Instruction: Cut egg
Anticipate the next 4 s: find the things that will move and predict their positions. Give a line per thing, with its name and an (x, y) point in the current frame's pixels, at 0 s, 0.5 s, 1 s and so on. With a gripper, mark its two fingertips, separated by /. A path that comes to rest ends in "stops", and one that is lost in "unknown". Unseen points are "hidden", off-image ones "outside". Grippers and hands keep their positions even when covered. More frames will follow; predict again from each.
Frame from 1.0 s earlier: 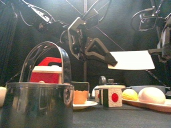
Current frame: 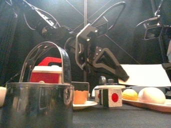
white toy cleaver: (145, 75) (144, 75) (144, 75) (144, 76) (144, 76) (144, 76) (144, 76) (145, 81) (147, 86)
left gripper: (128, 79)/(126, 80) (128, 79)/(126, 80) (128, 79)/(126, 80) (128, 80)/(125, 81) (128, 80)/(126, 81) (128, 81)/(126, 82) (127, 81)/(125, 82) (129, 86)/(126, 88) (129, 89)/(127, 90)

